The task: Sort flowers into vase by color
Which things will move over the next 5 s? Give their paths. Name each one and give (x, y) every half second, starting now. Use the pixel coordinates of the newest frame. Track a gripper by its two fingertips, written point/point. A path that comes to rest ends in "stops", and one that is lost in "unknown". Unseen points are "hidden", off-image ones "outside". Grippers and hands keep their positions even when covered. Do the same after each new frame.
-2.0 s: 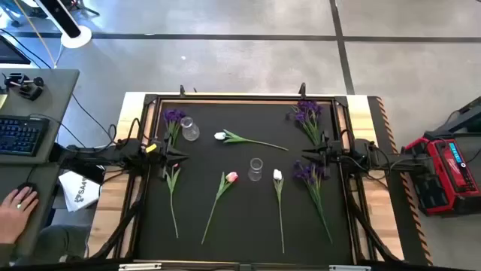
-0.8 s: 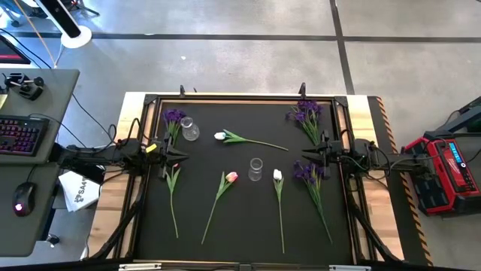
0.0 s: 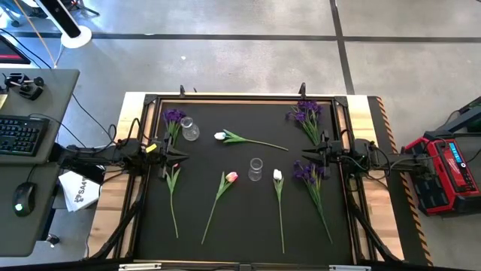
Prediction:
white tulip: (280, 205) (280, 205) (280, 205) (280, 205) (280, 205) (280, 205) (280, 205) (280, 205) (291, 205) (258, 211) (252, 194)
right gripper: (302, 151)/(301, 156) (302, 153)/(302, 158) (303, 156)/(303, 161) (303, 160)/(305, 165) (296, 170)/(298, 174) (286, 183)/(290, 190) (279, 183)/(286, 193) (274, 190)/(285, 195) (280, 192)/(283, 194) (257, 208)/(258, 210) (252, 194)/(253, 197)

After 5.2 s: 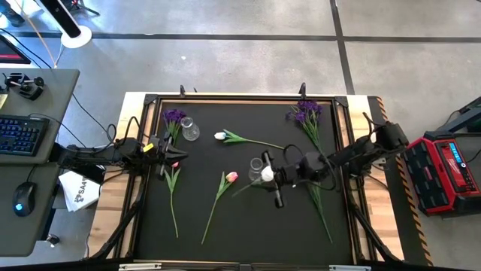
white tulip: (257, 181) (273, 154) (265, 148) (259, 150) (254, 150) (250, 151) (246, 151) stops
left gripper: (189, 154)/(189, 156) (189, 152)/(189, 154) (189, 152)/(189, 154) (189, 152)/(189, 154) (189, 152)/(189, 154) (190, 152)/(190, 154) (189, 149)/(189, 152) (188, 148)/(188, 150) (187, 148)/(183, 159) (184, 148)/(177, 166) (181, 145)/(170, 161)
right gripper: (256, 181)/(256, 184) (265, 157)/(265, 159) (262, 149)/(262, 151) (256, 152)/(256, 154) (263, 150)/(260, 156) (269, 149)/(265, 158) (273, 150)/(268, 161) (267, 155)/(264, 166) (266, 156)/(264, 168) (265, 158)/(263, 170) (264, 160)/(263, 171)

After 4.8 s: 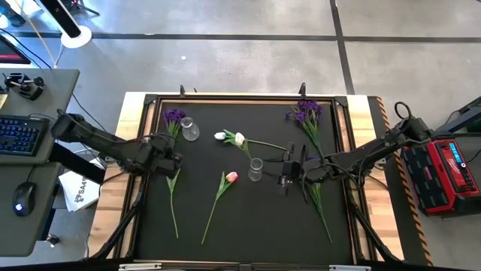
purple flower bunch: (172, 135) (172, 135) (172, 135) (172, 135) (172, 135) (171, 135) (170, 135) (171, 129) (173, 114) (176, 99) (179, 91)
left gripper: (180, 148)/(172, 166) (181, 142)/(167, 154) (181, 141)/(164, 144) (181, 141)/(163, 141) (178, 140)/(165, 140) (170, 139)/(167, 139) (170, 139)/(167, 139) (171, 134)/(168, 134) (174, 122)/(173, 123) (178, 110)/(179, 112) (181, 105)/(183, 107)

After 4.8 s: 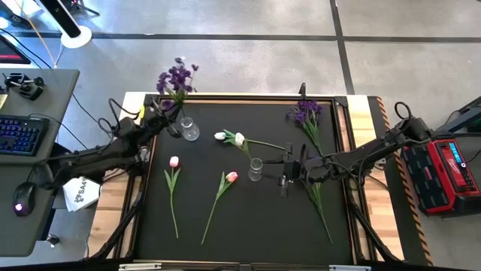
purple flower bunch: (177, 90) (181, 93) (185, 96) (186, 97) (186, 98) (189, 104) (192, 109) (193, 108) (189, 103) (189, 105) (187, 108)
left gripper: (180, 103)/(182, 105) (182, 108)/(184, 111) (184, 109)/(186, 111) (185, 110)/(187, 112) (186, 110)/(188, 112) (189, 112)/(191, 114) (192, 113)/(193, 115) (192, 112)/(194, 114) (188, 105)/(190, 108) (186, 108)/(189, 111) (183, 111)/(187, 115)

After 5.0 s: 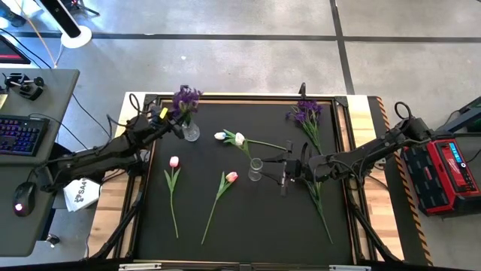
white tulip: (247, 141) (247, 141) (247, 141) (247, 141) (247, 141) (247, 141) (250, 139) (260, 131) (265, 137) (270, 143) (273, 146)
left gripper: (183, 111)/(187, 115) (170, 102)/(180, 108) (181, 110)/(187, 119) (191, 132)/(189, 143) (189, 167)/(176, 175) (180, 184)/(165, 186) (178, 186)/(166, 187) (174, 187)/(170, 187) stops
right gripper: (261, 160)/(259, 172) (261, 160)/(259, 172) (275, 160)/(272, 173) (282, 159)/(282, 172) (274, 149)/(276, 161) (263, 139)/(262, 148) (259, 138)/(258, 143) (264, 132)/(263, 135) (266, 136)/(265, 139) (269, 139)/(266, 142) (270, 139)/(266, 145)

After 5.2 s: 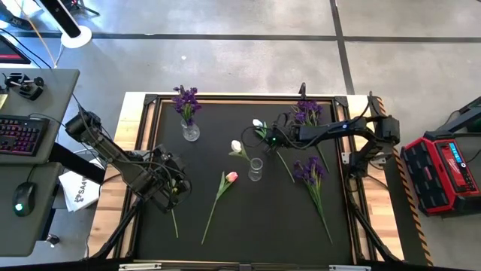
white tulip: (274, 146) (274, 145) (279, 129) (274, 134) (267, 142) (260, 149) (255, 152) (249, 155) stops
right gripper: (271, 138)/(265, 147) (271, 138)/(267, 142) (276, 121)/(273, 124) (272, 128)/(270, 131) (266, 138)/(265, 141) (261, 145)/(260, 149) (257, 144)/(254, 151) (253, 144)/(249, 153) (267, 155)/(264, 165) (284, 168)/(283, 179) (299, 181)/(300, 191)

